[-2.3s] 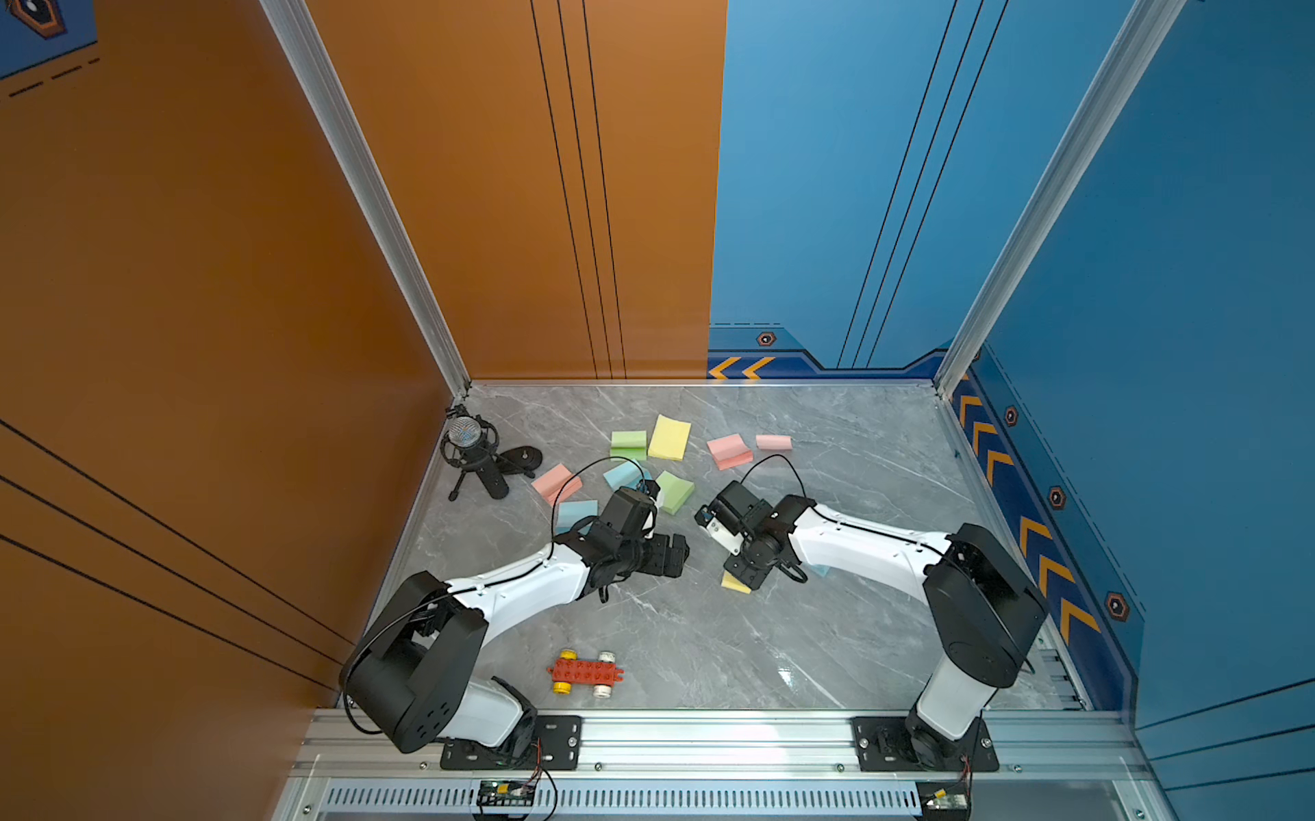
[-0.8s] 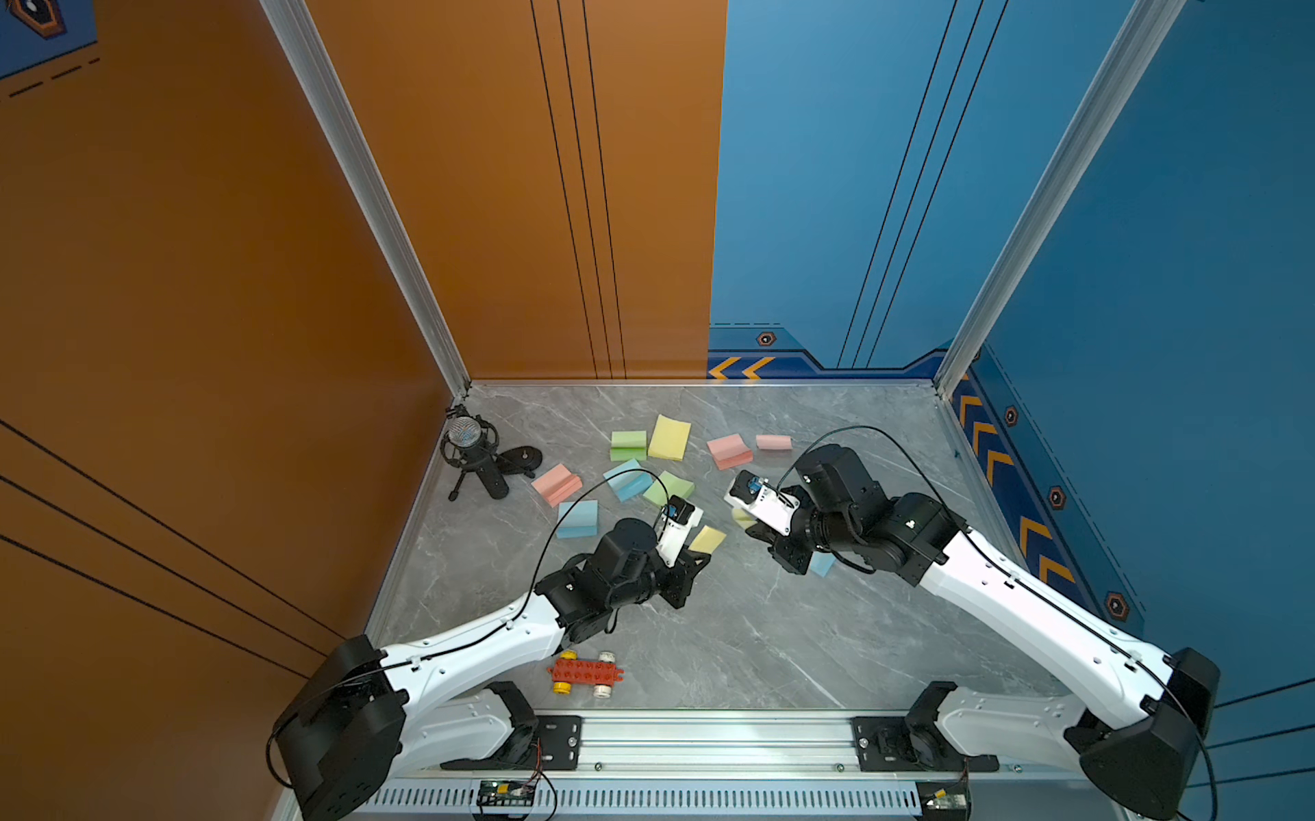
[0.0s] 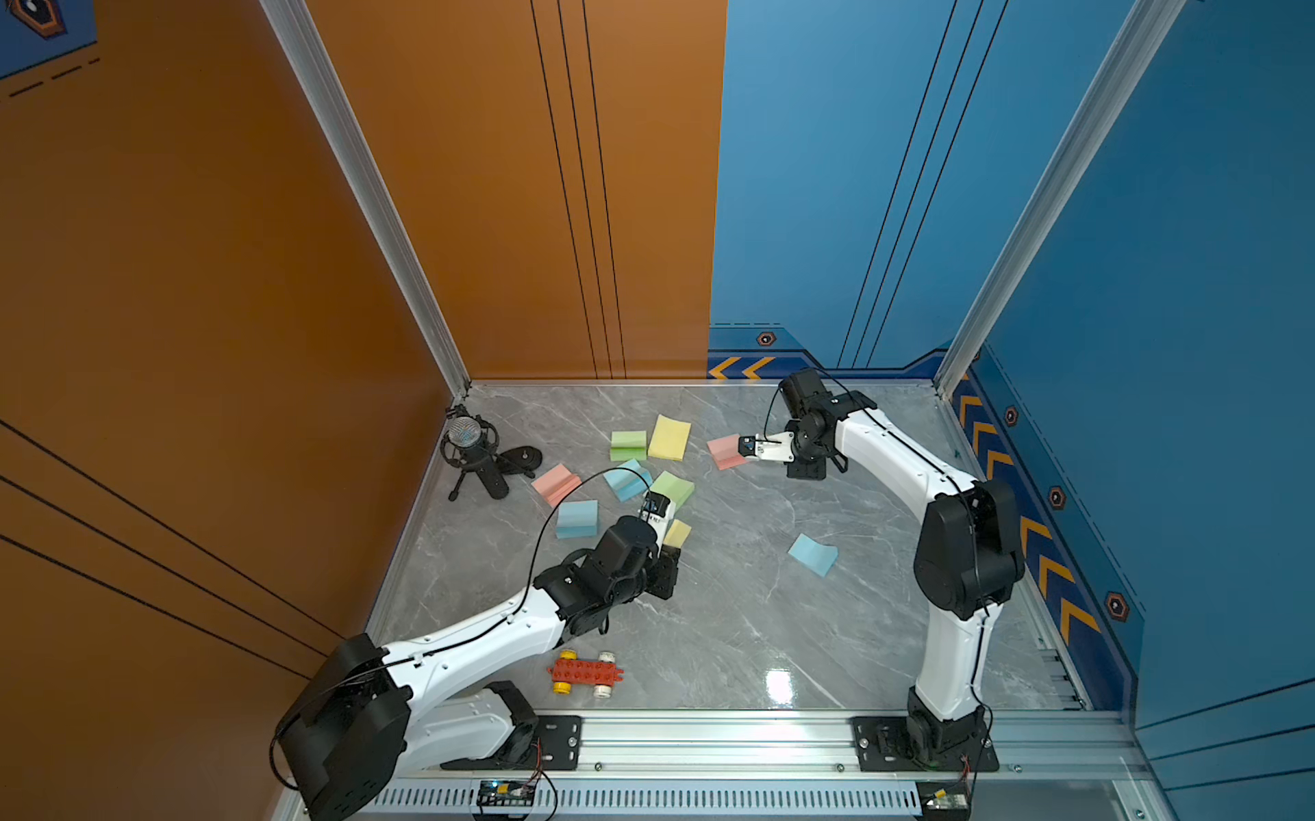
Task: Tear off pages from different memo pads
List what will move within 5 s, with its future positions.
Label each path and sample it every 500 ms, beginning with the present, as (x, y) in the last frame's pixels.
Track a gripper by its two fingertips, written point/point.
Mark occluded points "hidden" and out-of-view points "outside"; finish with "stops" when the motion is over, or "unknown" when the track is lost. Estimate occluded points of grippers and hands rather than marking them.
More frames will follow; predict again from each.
small yellow memo pad: (674, 536) (674, 538) (674, 538) (674, 537) (696, 517) hidden hidden hidden (748, 478) stops
robot's left gripper: (675, 552)/(679, 553) (675, 555)/(679, 556) (676, 555)/(680, 557) (675, 555)/(679, 556) (694, 539)/(698, 540) (745, 502)/(749, 501) (743, 489)/(747, 488) (732, 474)/(736, 472) (749, 481)/(754, 479) (723, 484)/(757, 473) (686, 486)/(727, 481)
robot's right gripper: (793, 464)/(793, 463) (779, 465)/(779, 464) (784, 471)/(784, 470) (782, 494)/(780, 483) (793, 489)/(797, 471) (816, 473)/(846, 456) (845, 484)/(881, 470) (846, 499)/(884, 485) (842, 511)/(882, 502) (827, 525)/(867, 529) (802, 547)/(832, 549)

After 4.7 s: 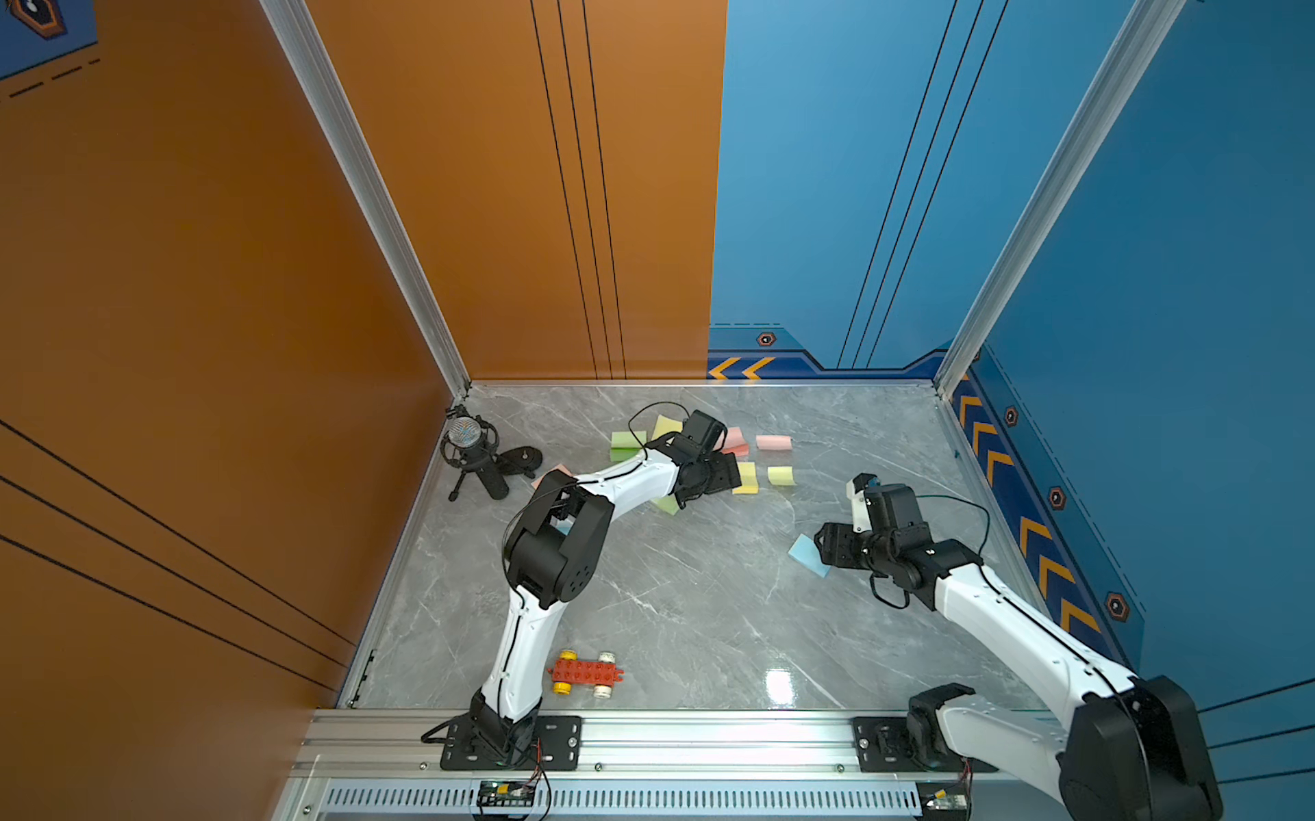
light blue memo pad: (814, 554) (795, 552) (752, 562) stops
robot's left gripper: (702, 487)/(739, 477) (675, 496)/(718, 496) (639, 556)/(684, 566) (717, 552)/(750, 576) (732, 549)/(761, 575) (738, 550)/(768, 577) stops
robot's right gripper: (816, 538)/(851, 541) (793, 556)/(821, 556) (741, 587)/(769, 578) (784, 542)/(816, 542) (786, 562)/(819, 560) stops

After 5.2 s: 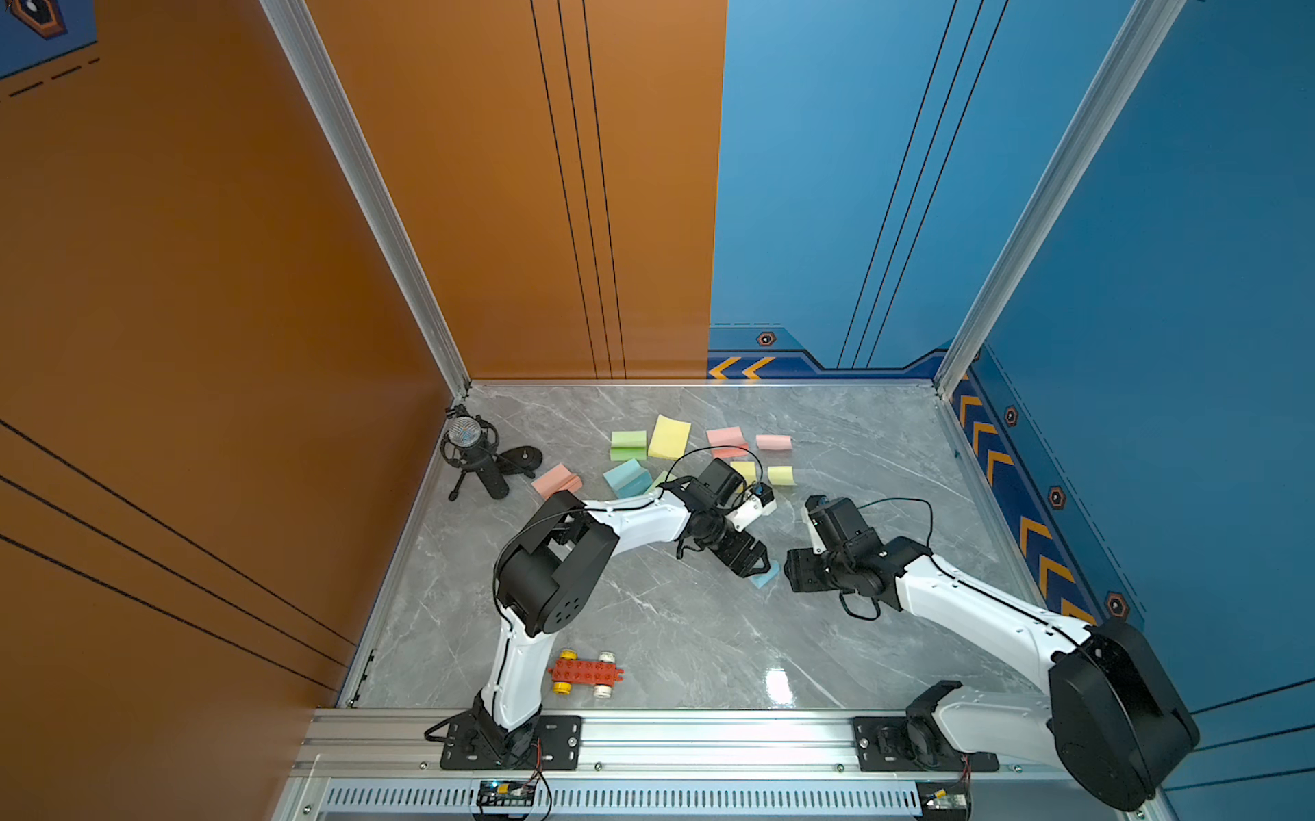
robot's left gripper: (742, 547)/(768, 570) (742, 548)/(765, 568) (741, 546)/(762, 566) (738, 545)/(759, 563) (736, 545)/(760, 565) (725, 547)/(752, 567) (712, 546)/(741, 566) (676, 536)/(710, 555) stops
robot's right gripper: (786, 570)/(820, 567) (787, 570)/(820, 566) (777, 549)/(793, 547) (762, 547)/(778, 552) (762, 553)/(776, 564) (757, 557)/(770, 567) (767, 540)/(787, 550) (750, 564)/(770, 574) stops

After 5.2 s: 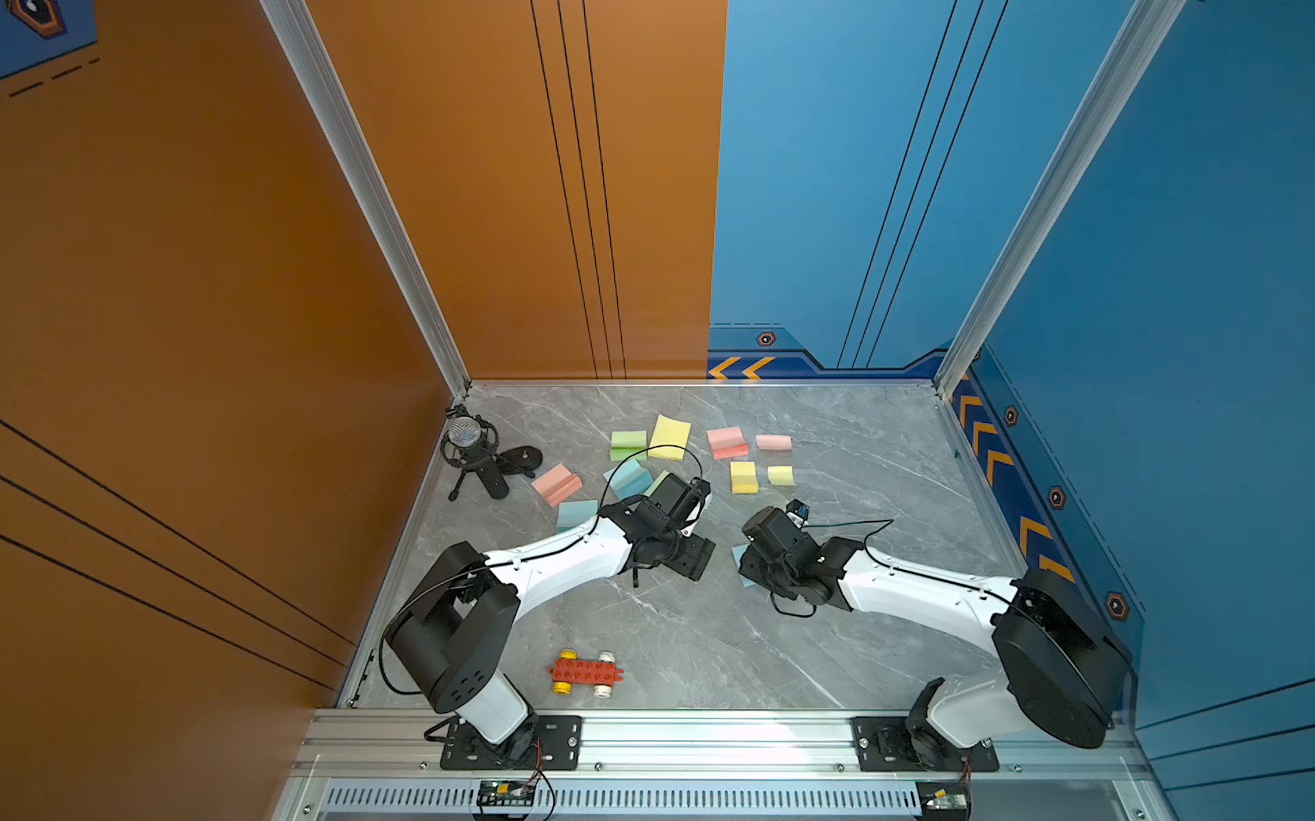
robot's left gripper: (674, 540)/(708, 560) (674, 540)/(708, 560) (674, 540)/(708, 560) (689, 548)/(727, 577) (711, 548)/(745, 578) (702, 541)/(737, 570) (645, 555)/(689, 568) (646, 545)/(690, 557) stops
robot's right gripper: (743, 558)/(762, 569) (744, 561)/(764, 571) (743, 559)/(763, 569) (771, 510)/(800, 516) (800, 529)/(833, 530) (780, 561)/(791, 535) (766, 585)/(762, 564) (752, 572)/(749, 558) stops

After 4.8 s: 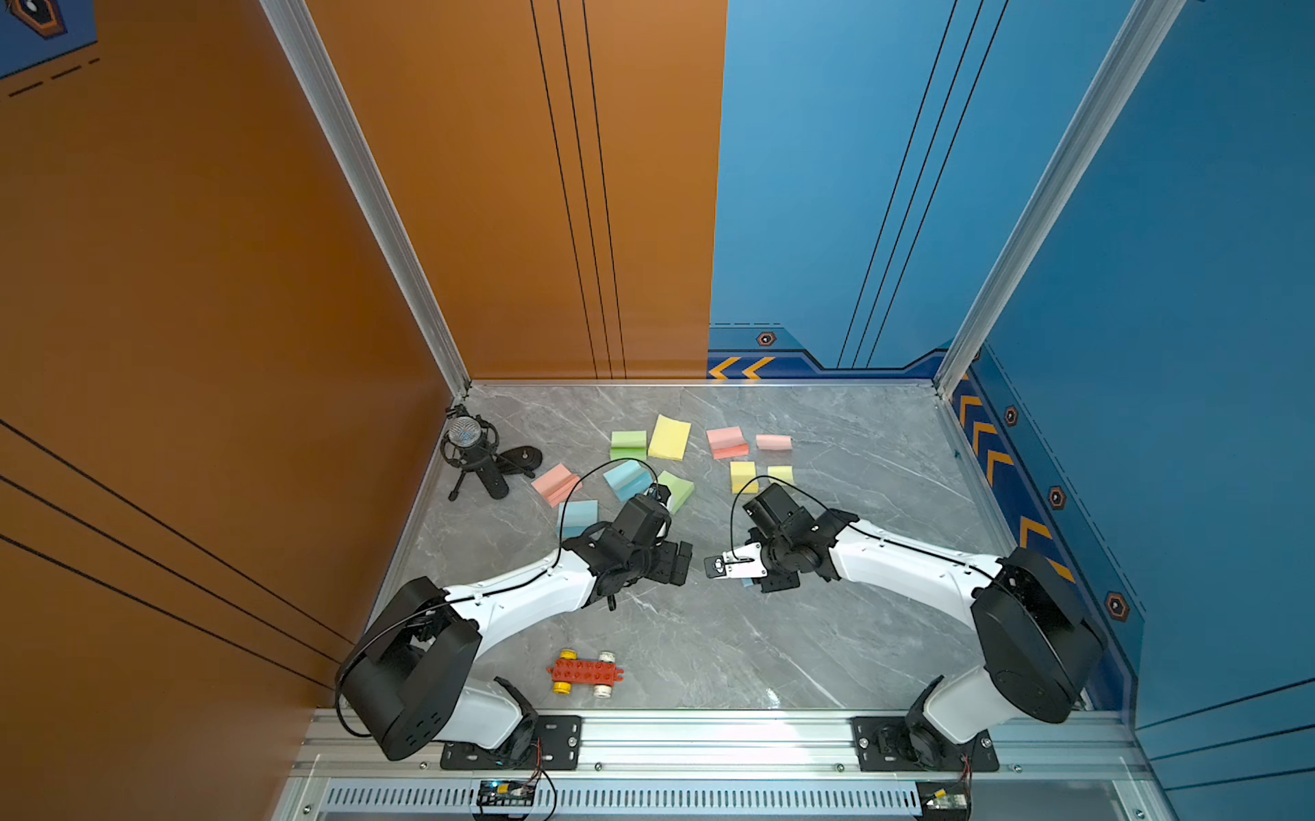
robot's left gripper: (646, 544)/(690, 557) (646, 544)/(690, 557) (646, 544)/(690, 557) (646, 544)/(690, 557) (646, 544)/(690, 557) (646, 544)/(690, 557) (646, 544)/(690, 557) (701, 544)/(740, 564) (710, 544)/(748, 567) stops
robot's right gripper: (752, 572)/(749, 559) (751, 574)/(748, 560) (752, 574)/(748, 561) (753, 571)/(749, 558) (754, 573)/(751, 559) (754, 570)/(751, 558) (754, 568)/(750, 548) (782, 525)/(791, 497) (779, 520)/(790, 493) (778, 524)/(788, 497) (773, 531)/(781, 503)

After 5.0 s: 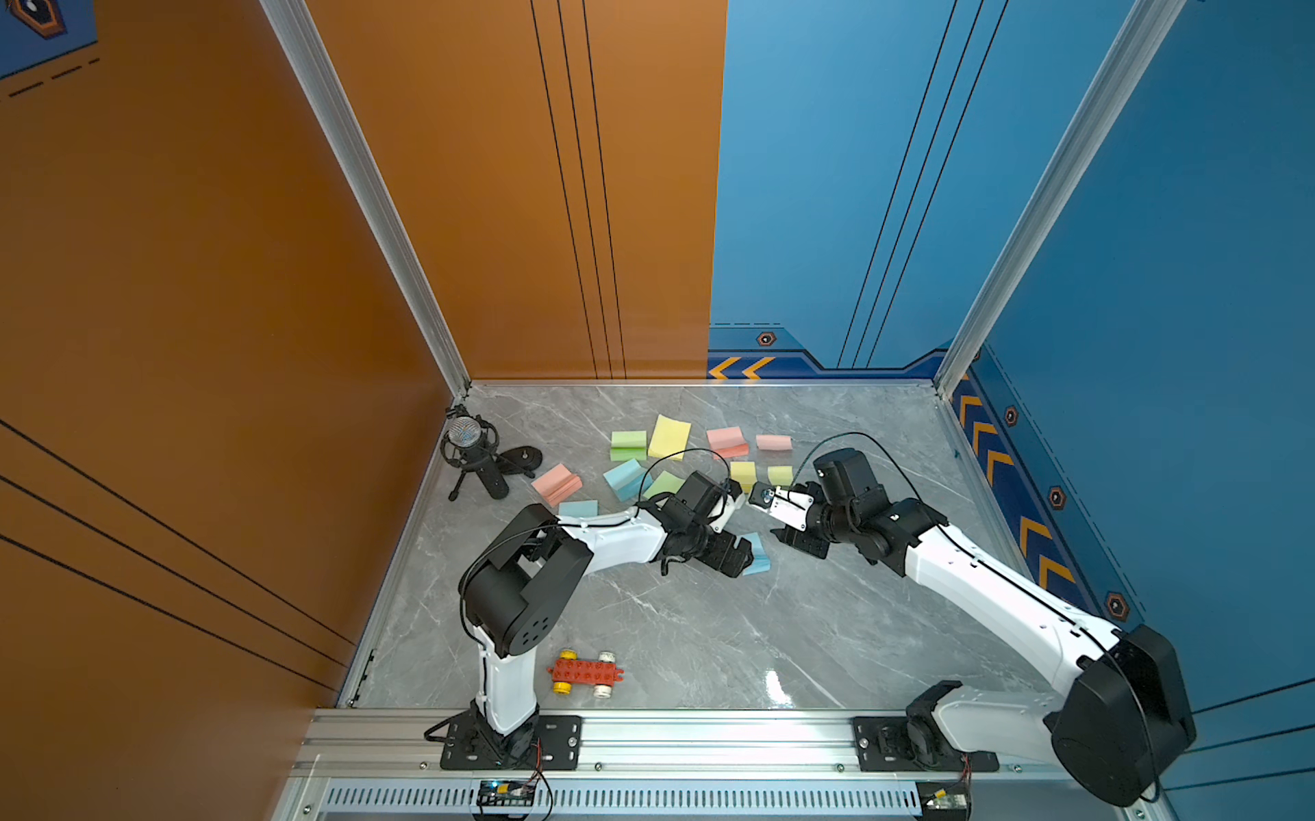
robot's right gripper: (773, 531)/(781, 503) (771, 551)/(775, 527) stops

